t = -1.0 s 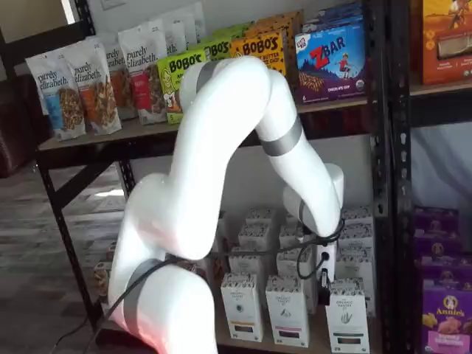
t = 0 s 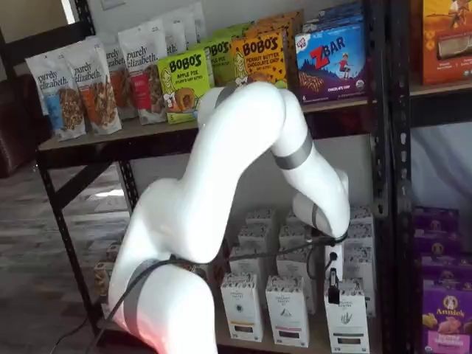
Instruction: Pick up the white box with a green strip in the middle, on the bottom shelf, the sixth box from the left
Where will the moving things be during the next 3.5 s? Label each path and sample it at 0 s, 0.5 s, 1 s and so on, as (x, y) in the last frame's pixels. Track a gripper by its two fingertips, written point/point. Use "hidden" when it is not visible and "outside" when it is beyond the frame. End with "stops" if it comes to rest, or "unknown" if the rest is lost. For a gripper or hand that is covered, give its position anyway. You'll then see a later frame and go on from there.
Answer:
white box with green strip: (347, 317) (347, 317) (347, 317) (347, 317) (346, 319) (341, 323) (329, 327) (319, 327)
gripper: (334, 298)/(334, 273) (338, 303)/(339, 278) (342, 308)/(342, 284) (343, 306)/(343, 286) (341, 305)/(341, 288) (337, 309)/(337, 293) (323, 314)/(324, 296) (301, 309)/(302, 290)

